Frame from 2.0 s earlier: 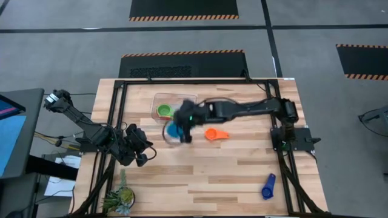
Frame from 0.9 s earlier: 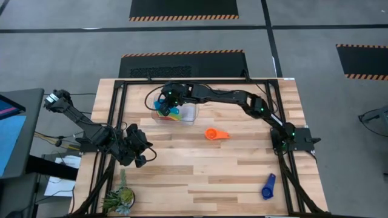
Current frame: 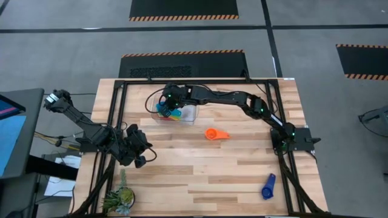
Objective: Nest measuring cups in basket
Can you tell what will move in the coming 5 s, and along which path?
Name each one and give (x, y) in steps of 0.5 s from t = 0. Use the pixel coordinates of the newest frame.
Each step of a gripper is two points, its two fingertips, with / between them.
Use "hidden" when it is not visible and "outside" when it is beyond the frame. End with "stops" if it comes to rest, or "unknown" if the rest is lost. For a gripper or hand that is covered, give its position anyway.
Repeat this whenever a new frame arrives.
orange measuring cup: (216, 134) (216, 134) (216, 134) (216, 134) (216, 134) (216, 134) (216, 134) (216, 134) (212, 133) (189, 113) (174, 103)
robot's right gripper: (165, 104)/(166, 103) (164, 104)/(165, 103) (164, 105)/(167, 102) (166, 109)/(169, 106) (198, 120)/(200, 116) (216, 124)/(217, 119) (216, 132)/(217, 128) (213, 132)/(215, 128) (210, 134)/(211, 132) (181, 110)/(181, 110) (161, 95)/(161, 95)

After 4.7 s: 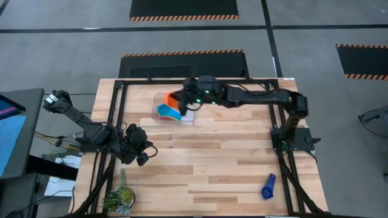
orange measuring cup: (175, 101) (173, 104) (172, 107) (170, 111) stops
robot's right gripper: (170, 95)/(170, 95) (161, 99)/(161, 99) (163, 107)/(163, 107) (166, 105)/(166, 105) (164, 104)/(165, 103) (164, 104)/(165, 103) (163, 105)/(164, 104) (163, 105)/(166, 102) (163, 106)/(167, 102) (174, 109)/(178, 105) (208, 136)/(210, 130)

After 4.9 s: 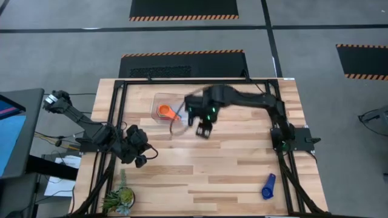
dark blue measuring cup: (269, 187) (269, 187) (269, 187) hidden hidden (262, 207) (258, 209) (256, 207) hidden hidden hidden
robot's left gripper: (152, 146)/(152, 146) (153, 144)/(153, 144) (161, 144)/(161, 144) (165, 145)/(165, 145) (165, 145)/(165, 145) (165, 145)/(165, 145) (165, 144)/(165, 144) (165, 144)/(165, 144) (165, 144)/(165, 144) (165, 144)/(165, 144) (169, 142)/(169, 142)
robot's right gripper: (204, 129)/(206, 124) (235, 152)/(238, 148) (264, 179)/(267, 175) (269, 192)/(272, 190) (261, 193)/(261, 193) (246, 184)/(247, 184) (260, 210)/(261, 210) (258, 211)/(258, 211) (243, 197)/(243, 197) (211, 164)/(211, 164) (222, 149)/(223, 149)

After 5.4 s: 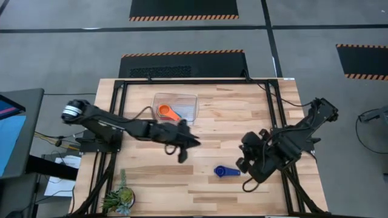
dark blue measuring cup: (226, 172) (215, 160) (204, 148) (193, 138) (185, 136) (183, 135) (183, 135) (183, 135) (184, 135) (186, 137) (187, 139)
robot's left gripper: (199, 144)/(199, 144) (202, 145)/(202, 145) (187, 145)/(187, 145) (177, 137)/(177, 137) (170, 142)/(170, 142) (178, 143)/(178, 145) (178, 139)/(177, 146) (178, 133)/(176, 140) (178, 133)/(177, 139) (179, 132)/(177, 138) (181, 139)/(181, 140)
robot's right gripper: (237, 145)/(238, 144) (238, 171)/(238, 171) (226, 175)/(226, 175) (205, 150)/(205, 150) (217, 154)/(217, 154) (231, 159)/(231, 159) (235, 159)/(235, 158) (235, 159)/(235, 159) (235, 160)/(235, 159) (235, 161)/(235, 160) (239, 167)/(239, 166)

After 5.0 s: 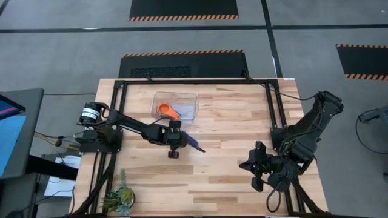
dark blue measuring cup: (187, 139) (204, 148) (190, 120) (170, 109) stops
robot's left gripper: (181, 139)/(181, 140) (199, 151)/(199, 151) (183, 122)/(183, 122) (163, 111)/(163, 111) (163, 112)/(163, 112) (163, 110)/(163, 110) (163, 110)/(163, 111) (162, 107)/(163, 111) (134, 124)/(136, 128) (124, 130)/(121, 135) (139, 134)/(136, 138)
robot's right gripper: (239, 167)/(239, 166) (245, 170)/(245, 169) (245, 170)/(245, 169) (238, 163)/(238, 162) (229, 155)/(229, 154) (226, 147)/(226, 147) (226, 146)/(226, 146) (226, 147)/(226, 146) (224, 158)/(224, 157) (254, 150)/(254, 149) (249, 149)/(248, 147)

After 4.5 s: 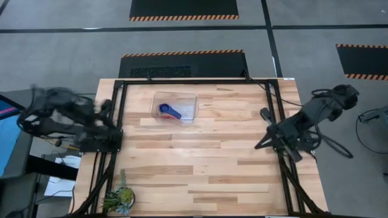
robot's left gripper: (124, 130)/(121, 135) (139, 134)/(136, 138) (146, 137)/(143, 141) (147, 137)/(144, 141) (149, 134)/(147, 139) (151, 138)/(149, 143) (152, 136)/(150, 140) (153, 133)/(152, 137) stops
robot's right gripper: (254, 150)/(254, 149) (249, 149)/(248, 147) (249, 151)/(248, 150) (251, 152)/(250, 151) (247, 144)/(247, 143) (245, 139)/(245, 138) stops

